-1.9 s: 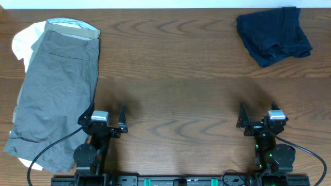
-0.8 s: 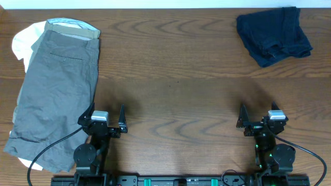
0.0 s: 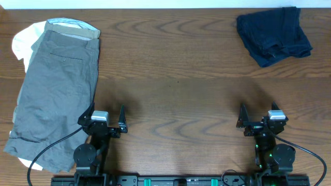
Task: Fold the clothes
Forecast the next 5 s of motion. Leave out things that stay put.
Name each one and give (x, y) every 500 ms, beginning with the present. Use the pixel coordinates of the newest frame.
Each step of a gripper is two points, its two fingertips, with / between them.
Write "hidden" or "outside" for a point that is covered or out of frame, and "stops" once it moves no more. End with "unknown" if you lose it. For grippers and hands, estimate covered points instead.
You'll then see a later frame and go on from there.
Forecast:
robot's left gripper: (95, 103)/(123, 106) (95, 103)/(123, 106) (95, 103)/(123, 106) (96, 104)/(123, 106) (94, 95)/(122, 97) (90, 78)/(119, 81) (91, 54)/(117, 56) (79, 50)/(104, 51) (78, 52)/(101, 52) (84, 59)/(99, 60) (81, 60)/(94, 60)
robot's right gripper: (242, 104)/(271, 102) (242, 104)/(271, 102) (243, 103)/(271, 102) (237, 104)/(266, 99) (236, 99)/(264, 92) (229, 79)/(254, 73) (217, 70)/(238, 64) stops

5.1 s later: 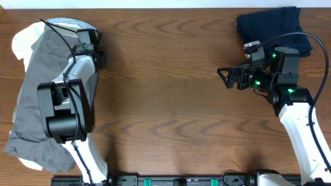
gray shorts: (56, 99) (55, 99) (54, 97) (76, 98) (114, 95) (138, 94) (152, 96) (161, 97) stops
robot's left gripper: (82, 60)/(96, 60) (87, 60)/(89, 60) (78, 44)/(79, 44) (122, 43)/(123, 43) (170, 63)/(170, 63) (208, 74)/(208, 74) (211, 82)/(218, 86) (117, 63)/(136, 64) (87, 86)/(106, 84) (102, 93)/(103, 93) (105, 93)/(106, 93)
robot's right gripper: (218, 70)/(238, 64) (218, 70)/(238, 64) (219, 68)/(237, 63) (219, 66)/(238, 60) (229, 58)/(248, 54) (255, 53)/(274, 54) (268, 53)/(285, 55) (259, 55)/(276, 56) (248, 60)/(264, 59) (243, 61)/(258, 61) (224, 57)/(238, 54)

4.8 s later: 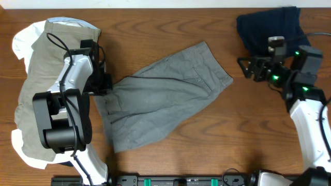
gray shorts: (161, 97) (161, 97) (161, 97) (161, 97) (161, 97) (161, 98) (160, 98) (162, 93) (165, 86) (157, 67) (161, 69)
robot's left gripper: (103, 94)/(104, 94) (101, 87)/(110, 85) (98, 90)/(113, 84) (98, 92)/(112, 85) (106, 91)/(106, 90) (102, 89)/(103, 89) (104, 89)/(104, 88) (108, 86)/(109, 86) (106, 77)/(106, 77) (89, 48)/(90, 47) (68, 50)/(69, 50)
robot's right gripper: (237, 58)/(251, 57) (210, 58)/(227, 54) (210, 61)/(227, 57) (210, 63)/(227, 59) (212, 60)/(225, 57) (217, 42)/(231, 39) (200, 43)/(216, 41) (198, 41)/(201, 41) (213, 32)/(213, 32) (237, 30)/(237, 30) (258, 35)/(258, 35)

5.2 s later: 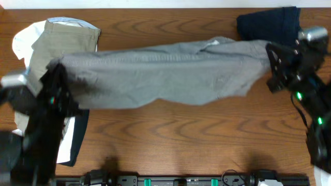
gray shorts: (164, 72) (158, 121) (168, 101) (174, 88) (175, 79) stops
robot's left gripper: (58, 63)/(59, 63) (36, 98)/(38, 98) (71, 47)/(72, 47) (96, 31)/(96, 31) (110, 22)/(110, 22) (105, 25)/(126, 22) (92, 52)/(119, 48) (114, 97)/(136, 99) (131, 111)/(151, 118) (138, 120)/(147, 123) (141, 123)/(142, 123)
robot's right gripper: (269, 47)/(269, 47) (298, 83)/(298, 83) (263, 45)/(263, 45) (232, 27)/(232, 27) (227, 20)/(227, 20) (217, 21)/(237, 22) (221, 28)/(244, 27) (222, 39)/(245, 39) stops

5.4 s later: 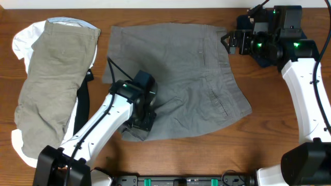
robot's left gripper: (135, 122)/(150, 128) (133, 127)/(147, 133) (134, 127)/(135, 127) (117, 94)/(117, 94) (85, 85)/(111, 83) (91, 95)/(120, 91) (103, 132)/(129, 124) (108, 142)/(129, 130) (116, 135)/(127, 129) (121, 130)/(122, 130) (122, 127)/(122, 127)
robot's right gripper: (222, 39)/(245, 38) (222, 39)/(245, 38) (222, 39)/(245, 38) (222, 38)/(245, 37) (222, 40)/(244, 39) (234, 62)/(260, 63) (237, 89)/(263, 95) (228, 100)/(251, 107) (227, 100)/(249, 107) (232, 105)/(247, 112) (231, 111)/(241, 118)

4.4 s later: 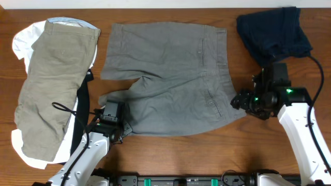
gray shorts: (171, 79) (171, 79) (171, 79) (176, 82) (184, 87) (180, 83) (177, 79) (179, 74) (180, 72) stops
robot's left gripper: (121, 130)/(121, 130) (122, 127)/(122, 127) (122, 127)/(122, 127) (117, 121)/(118, 121) (109, 118)/(109, 118) (108, 110)/(108, 109) (111, 65)/(111, 65) (122, 53)/(122, 52) (125, 48)/(125, 48) (113, 49)/(135, 42) (113, 54)/(137, 52)
robot's right gripper: (232, 103)/(248, 109) (230, 111)/(242, 119) (236, 116)/(236, 116) (243, 113)/(243, 113) (257, 115)/(257, 115) (258, 107)/(258, 107) (253, 74)/(253, 74) (245, 65)/(245, 65) (240, 62)/(240, 62) (229, 50)/(249, 59) (225, 61)/(244, 65)

